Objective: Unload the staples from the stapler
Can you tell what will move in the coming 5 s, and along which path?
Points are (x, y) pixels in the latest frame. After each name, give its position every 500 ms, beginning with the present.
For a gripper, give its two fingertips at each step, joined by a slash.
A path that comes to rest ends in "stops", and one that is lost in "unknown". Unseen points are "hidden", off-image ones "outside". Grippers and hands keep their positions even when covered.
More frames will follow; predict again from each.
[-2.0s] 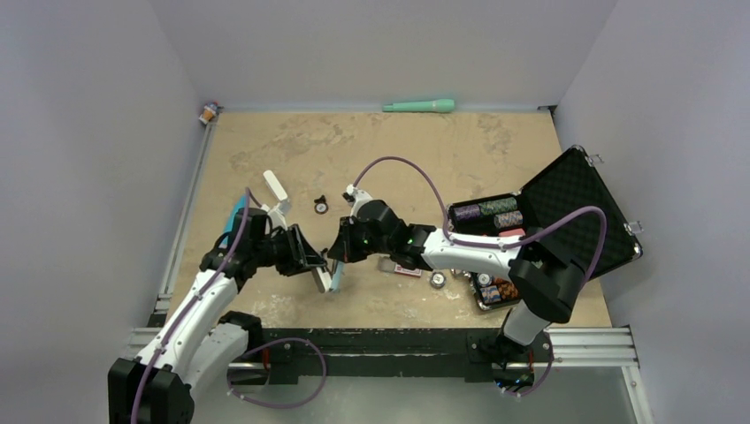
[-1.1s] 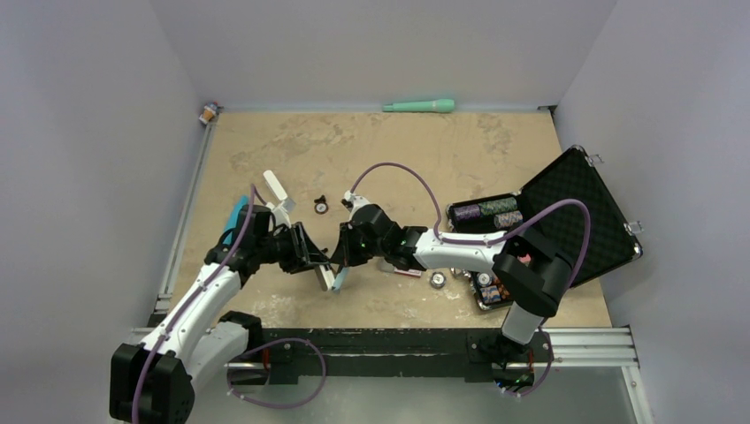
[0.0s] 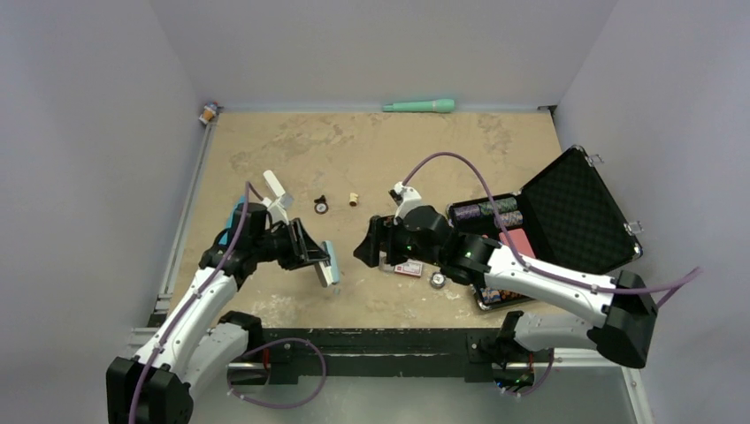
light blue and white stapler: (328, 264) (333, 257) (337, 253) (335, 250) (335, 248) (335, 245) (328, 238) (310, 230) (302, 221) (301, 220) hidden
robot's left gripper: (321, 259)/(328, 256) (327, 250)/(332, 248) (335, 244)/(336, 245) (334, 241)/(334, 244) (333, 241)/(333, 244) (321, 239)/(330, 246) (277, 245)/(304, 245) (241, 253)/(275, 250) stops
robot's right gripper: (355, 253)/(378, 246) (353, 263)/(368, 252) (344, 264)/(355, 251) (337, 270)/(343, 260) (335, 268)/(337, 263) (339, 262)/(343, 257) (339, 255)/(344, 251) (315, 245)/(323, 241) (308, 235)/(316, 231) (301, 234)/(310, 230) (302, 231)/(310, 226)

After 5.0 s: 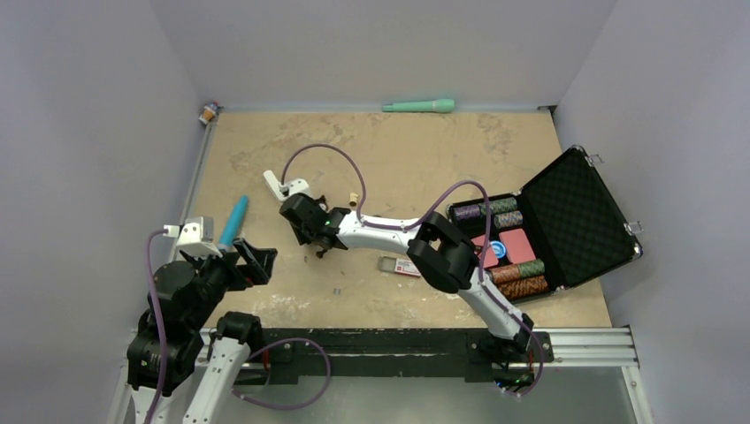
robot's right gripper: (302, 231)/(310, 227) (297, 228)/(313, 219) (295, 229)/(307, 222) (295, 249)/(303, 244) (298, 256)/(306, 252) (300, 259)/(308, 255) (301, 259)/(308, 255) (302, 258)/(305, 256) (302, 258)/(304, 257) (301, 254)/(303, 254) (326, 259)/(328, 258)

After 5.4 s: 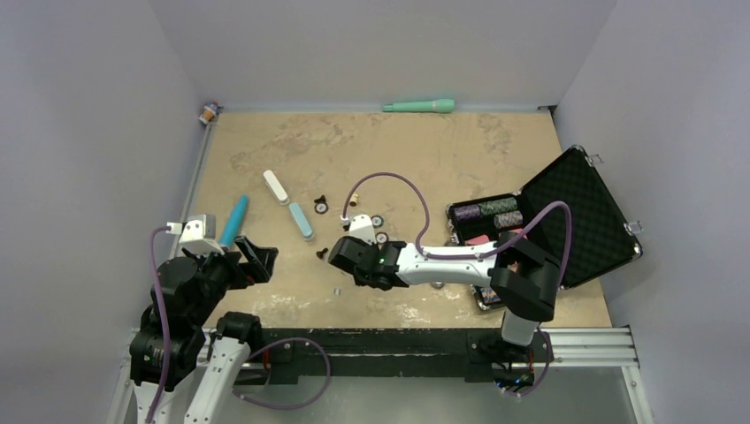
robot's right gripper: (362, 270)/(365, 269) (385, 263)/(388, 263) (389, 258)/(394, 257) (389, 258)/(394, 257) (375, 257)/(395, 253) (349, 267)/(383, 261) (327, 272)/(356, 268) (327, 286)/(352, 284) (327, 288)/(348, 287) (330, 291)/(343, 290) (331, 292)/(342, 291)

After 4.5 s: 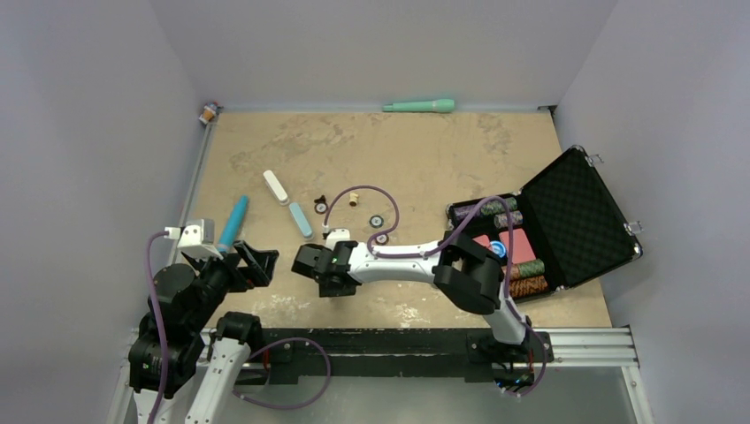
robot's right gripper: (330, 291)/(343, 290) (331, 292)/(342, 291) (332, 291)/(343, 290) (334, 289)/(341, 288) (336, 288)/(339, 288) (336, 288)/(339, 287) (341, 286)/(344, 285) (359, 272)/(362, 272) (388, 264)/(392, 264) stops

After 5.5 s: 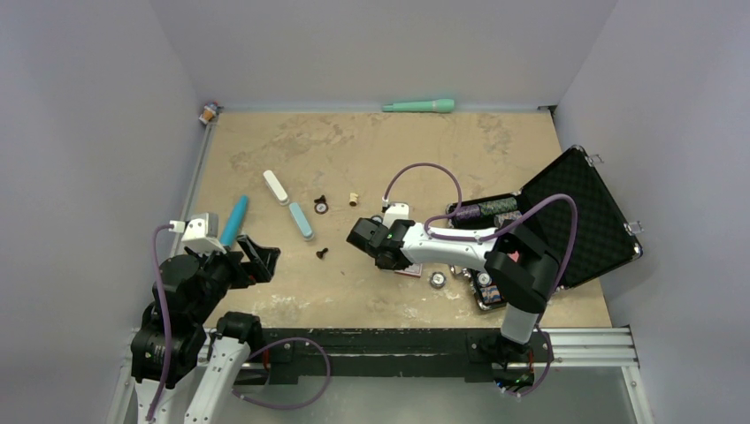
small strip of staples: hidden hidden hidden (387, 265) (387, 265) (387, 265) (387, 265) (387, 265) (389, 265) (377, 268) (363, 275)
red and white staple box: (401, 267) (401, 267) (401, 267) (401, 267) (401, 267) (401, 267) (401, 267) (401, 267) (403, 268) (390, 271) (376, 277)
robot's left gripper: (243, 252)/(277, 248) (243, 252)/(277, 248) (244, 252)/(278, 248) (256, 250)/(290, 244) (297, 260)/(329, 259) (345, 261)/(371, 265) (368, 260)/(387, 263) (377, 261)/(384, 262) (381, 262)/(381, 262) (370, 261)/(370, 261) (343, 279)/(344, 279)
robot's right gripper: (391, 259)/(395, 259) (388, 259)/(397, 259) (389, 256)/(399, 256) (383, 250)/(418, 253) (403, 244)/(437, 248) (404, 249)/(438, 252) (409, 248)/(440, 250) (407, 252)/(439, 253) (407, 253)/(438, 254) (403, 255)/(434, 256) (389, 266)/(418, 264)

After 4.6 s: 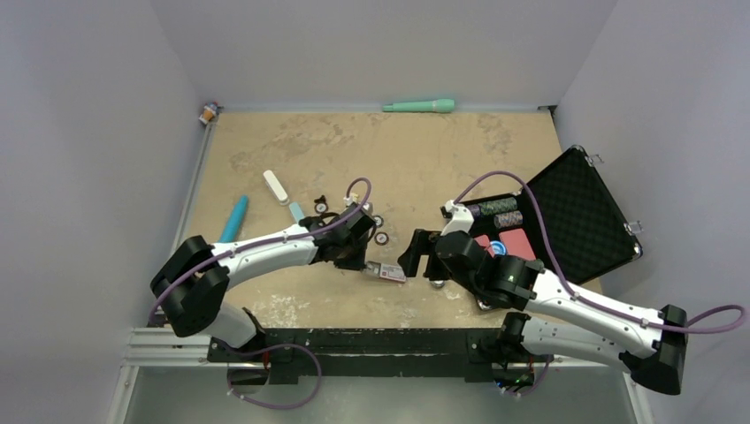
small strip of staples: (373, 269) (360, 277) (352, 283) (352, 283) (352, 283) (352, 283) (354, 282) hidden hidden hidden hidden
red and white staple box: (386, 272) (373, 279) (364, 283) stops
robot's left gripper: (361, 267)/(361, 267) (336, 281)/(345, 281) (322, 274)/(322, 274) (323, 282)/(323, 282) (336, 276)/(336, 276) (344, 275)/(344, 275) stops
robot's right gripper: (400, 259)/(430, 259) (386, 272)/(414, 269) (388, 285)/(406, 282) (391, 289)/(397, 288) (389, 288)/(394, 287) (390, 285)/(391, 285) (390, 285)/(390, 285) (387, 283)/(387, 283) stops

